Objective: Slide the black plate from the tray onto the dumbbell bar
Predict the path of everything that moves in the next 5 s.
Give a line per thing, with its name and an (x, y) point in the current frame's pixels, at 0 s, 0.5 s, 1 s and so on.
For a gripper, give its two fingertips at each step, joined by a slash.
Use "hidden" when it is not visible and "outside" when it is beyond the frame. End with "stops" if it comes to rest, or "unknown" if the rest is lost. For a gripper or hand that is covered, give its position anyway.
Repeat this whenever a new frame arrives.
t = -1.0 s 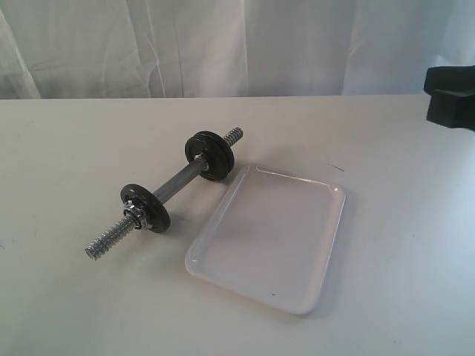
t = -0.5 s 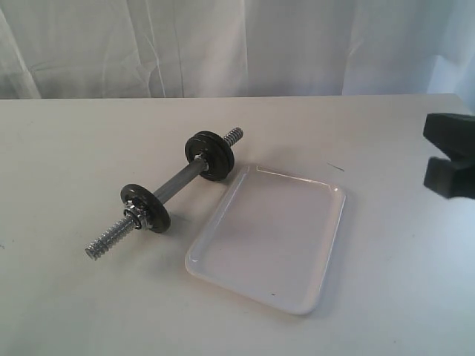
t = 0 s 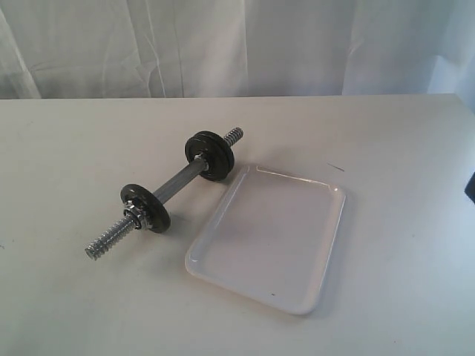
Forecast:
robot's right gripper: (470, 180)/(470, 180) outside outside outside outside outside outside outside outside stops

